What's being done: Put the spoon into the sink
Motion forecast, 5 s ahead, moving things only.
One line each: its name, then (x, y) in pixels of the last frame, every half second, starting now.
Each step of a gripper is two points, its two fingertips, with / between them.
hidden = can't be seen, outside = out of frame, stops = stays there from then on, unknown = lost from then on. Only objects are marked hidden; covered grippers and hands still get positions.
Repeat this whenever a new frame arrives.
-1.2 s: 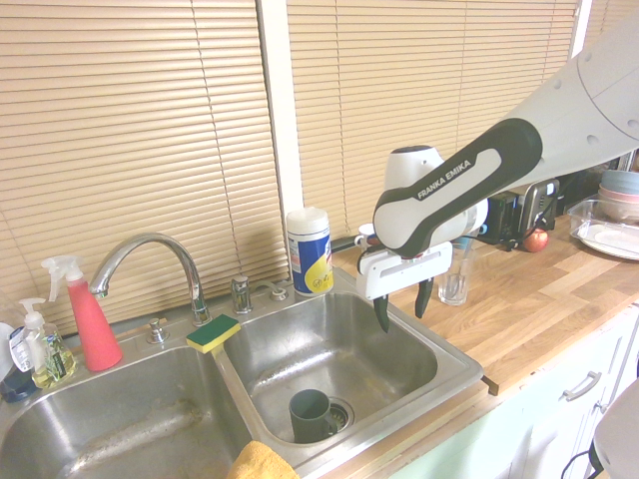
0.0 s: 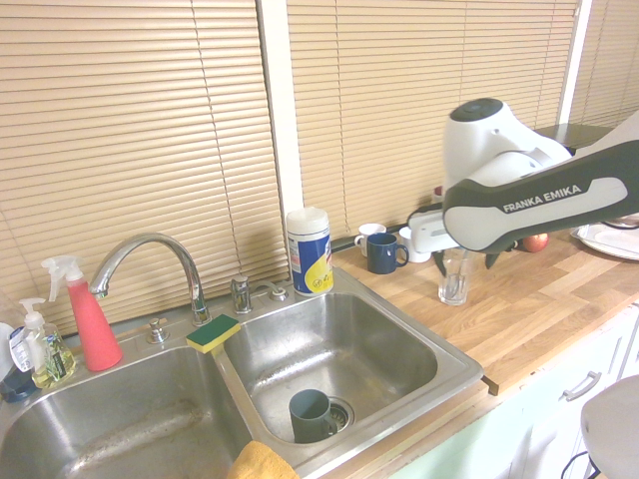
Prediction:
metal spoon: (461, 265) (461, 265) (461, 265) (462, 265) (463, 265) (464, 264) (466, 260) (469, 251) (473, 243) (486, 195) (400, 239)
robot gripper: (445, 276)/(488, 268) (475, 263)/(517, 259) (476, 260)/(515, 258) (467, 248)/(502, 247) (468, 247)/(493, 247) (469, 246)/(483, 246) (471, 241)/(478, 241) (474, 231)/(480, 231) (476, 220)/(482, 220) (485, 174)/(491, 174) (392, 221)/(398, 220)

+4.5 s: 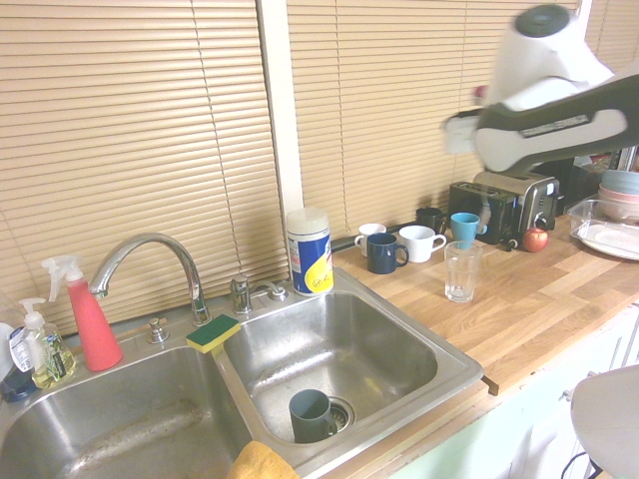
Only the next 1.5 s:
metal spoon: (486, 193) (394, 243) (355, 302) (356, 358)
robot gripper: (485, 172)/(491, 172) (385, 225)/(391, 223) (346, 288)/(352, 286) (346, 348)/(351, 345)

